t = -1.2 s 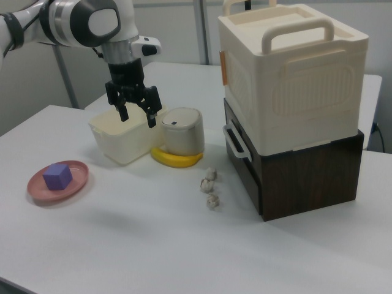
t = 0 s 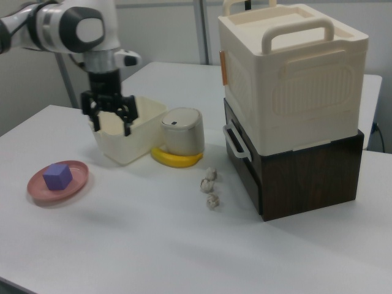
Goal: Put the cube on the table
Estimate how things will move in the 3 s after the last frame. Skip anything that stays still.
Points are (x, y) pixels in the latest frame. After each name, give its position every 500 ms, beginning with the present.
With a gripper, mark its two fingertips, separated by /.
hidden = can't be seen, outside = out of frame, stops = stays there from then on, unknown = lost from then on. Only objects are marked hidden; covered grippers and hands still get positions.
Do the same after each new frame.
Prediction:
purple cube: (58, 176) (58, 176) (63, 173) (77, 165) (91, 157) (113, 165) (140, 181)
black robot gripper: (97, 130)/(127, 135) (64, 145)/(92, 148) (51, 153)/(77, 156) (66, 153)/(89, 157) (80, 154)/(102, 158) (102, 152)/(124, 155) (127, 148)/(152, 152)

